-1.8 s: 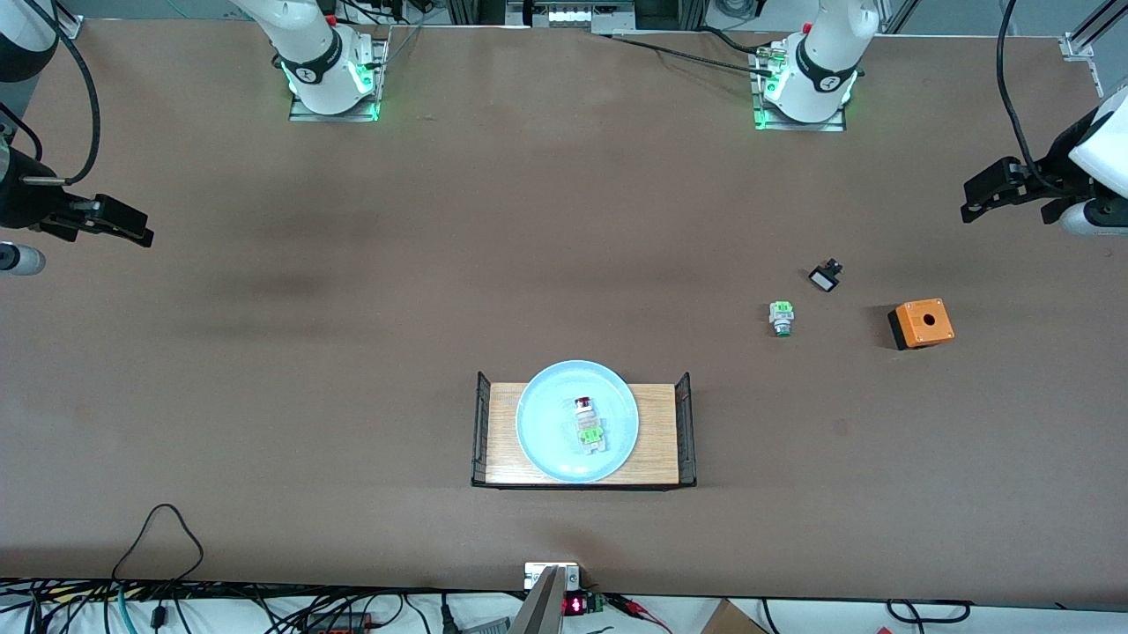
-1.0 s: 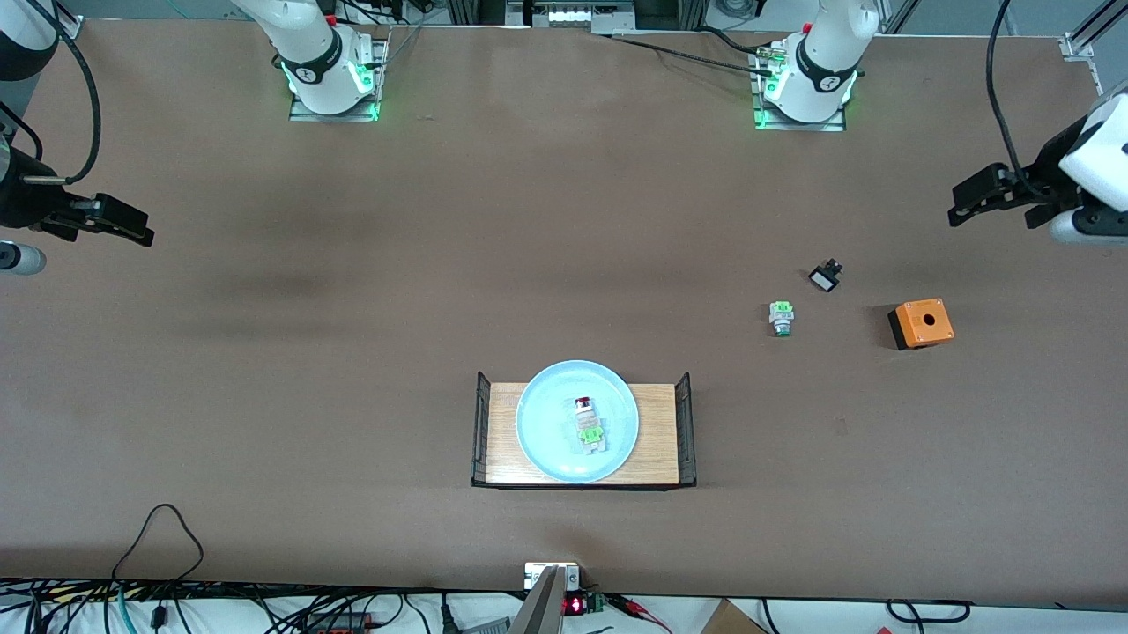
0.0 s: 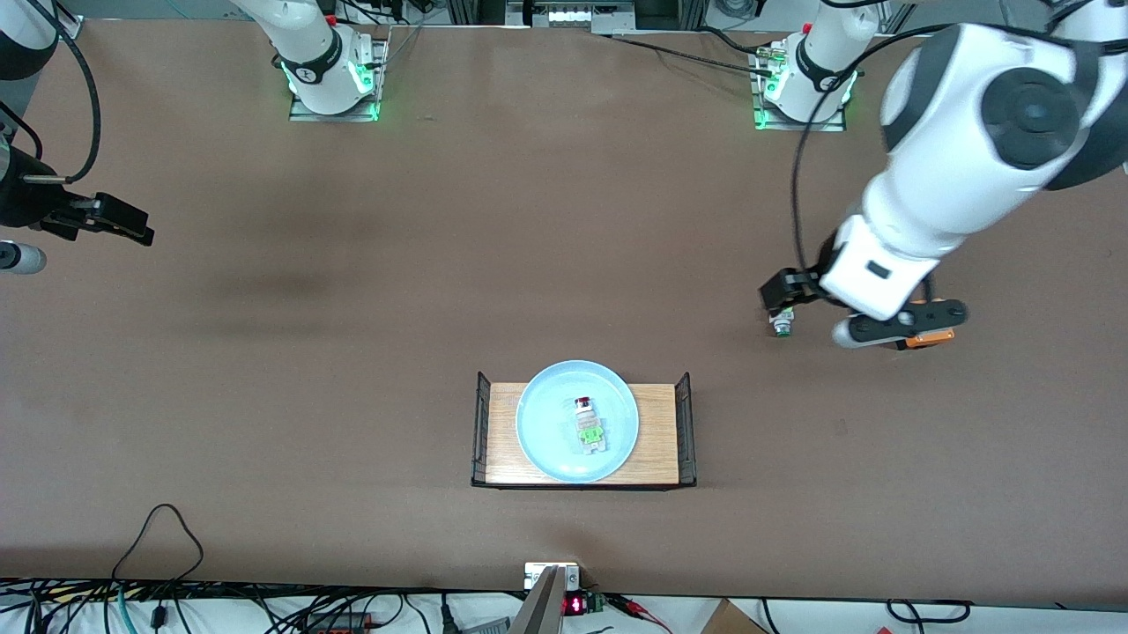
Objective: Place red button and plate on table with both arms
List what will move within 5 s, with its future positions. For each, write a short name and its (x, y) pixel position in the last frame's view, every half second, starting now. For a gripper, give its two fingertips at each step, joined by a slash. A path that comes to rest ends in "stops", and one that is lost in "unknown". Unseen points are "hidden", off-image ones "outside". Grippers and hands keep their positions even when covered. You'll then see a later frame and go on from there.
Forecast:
red push button with white and green body: (589, 426) (589, 426) (589, 426) (589, 426) (589, 426) (589, 426) (592, 424) (622, 428) (654, 433) (686, 437) hidden
robot's left gripper: (771, 310)/(835, 299) (683, 344)/(743, 327) (617, 386)/(673, 361) (581, 404)/(635, 379) (564, 423)/(615, 398) (568, 435)/(617, 410) (577, 436)/(605, 422) (581, 437)/(603, 425) (594, 421)/(617, 406) (667, 441)/(689, 425) (752, 442)/(776, 431)
robot's right gripper: (78, 234)/(147, 239) (78, 234)/(147, 239) (77, 234)/(147, 240) (80, 239)/(148, 244) (81, 244)/(150, 249) (81, 245)/(150, 251) (81, 245)/(150, 251) (82, 246)/(150, 251) (84, 247)/(152, 252) (164, 247)/(223, 259) (266, 244)/(322, 259)

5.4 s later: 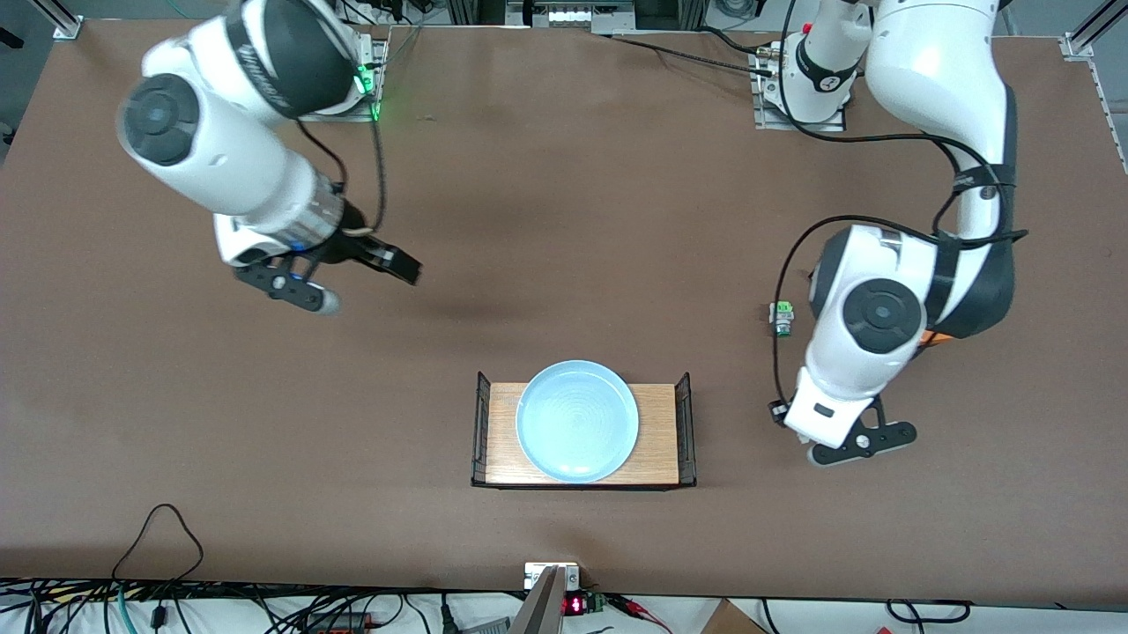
red push button with white and green body: hidden (855, 398) (850, 393) (844, 390) (839, 387) stops
robot's left gripper: (793, 423)/(818, 416) (840, 402)/(864, 401) (841, 396)/(863, 395) (833, 395)/(854, 394) (829, 394)/(855, 393) (828, 398)/(875, 396) (866, 385)/(919, 383) (917, 347)/(978, 349) (977, 291)/(1045, 295) (991, 232)/(1067, 236) (996, 211)/(1072, 215)
robot's right gripper: (360, 258)/(411, 279) (437, 293)/(480, 320) (466, 325)/(499, 359) (488, 339)/(522, 372) (495, 355)/(526, 388) (499, 359)/(530, 391) (503, 363)/(534, 393) (512, 370)/(534, 391) (524, 378)/(533, 387) (526, 379)/(533, 386) (537, 379)/(537, 379)

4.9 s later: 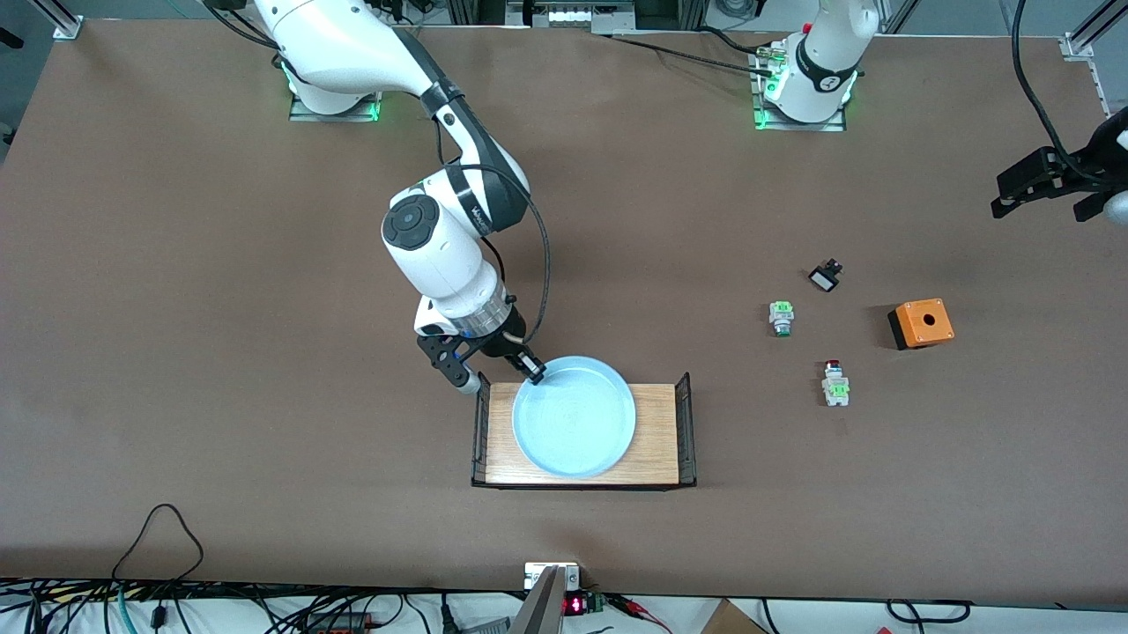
light blue plate: (573, 416) (581, 412) (564, 412) (505, 393) (424, 360) (363, 341) (308, 322) (309, 306) (310, 290) (316, 289) (321, 292)
robot's right gripper: (534, 379)/(536, 381) (540, 376)/(541, 376) (520, 369)/(520, 370) (459, 358)/(460, 359) (366, 332)/(367, 333) (303, 317)/(304, 317) (253, 312)/(254, 312) (259, 294)/(260, 294) (260, 285)/(261, 285) (260, 284)/(268, 284) (254, 290)/(290, 294)

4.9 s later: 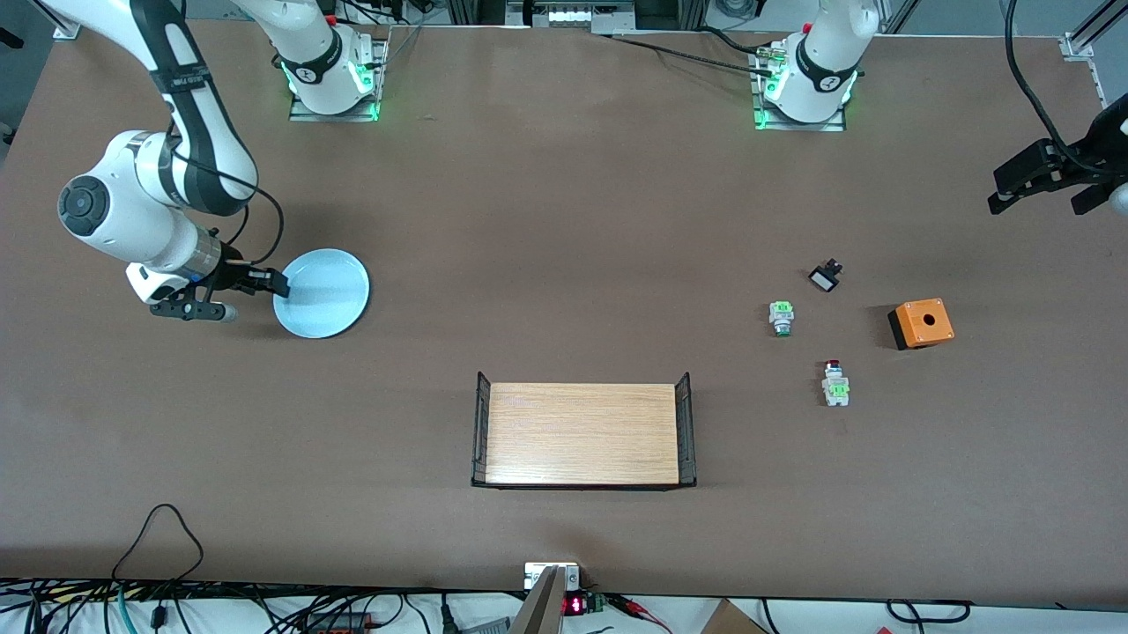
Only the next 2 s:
robot's right gripper: (253, 290)/(283, 292) (230, 290)/(279, 295) (185, 272)/(243, 278) (96, 265)/(162, 269) (78, 245)/(143, 251)

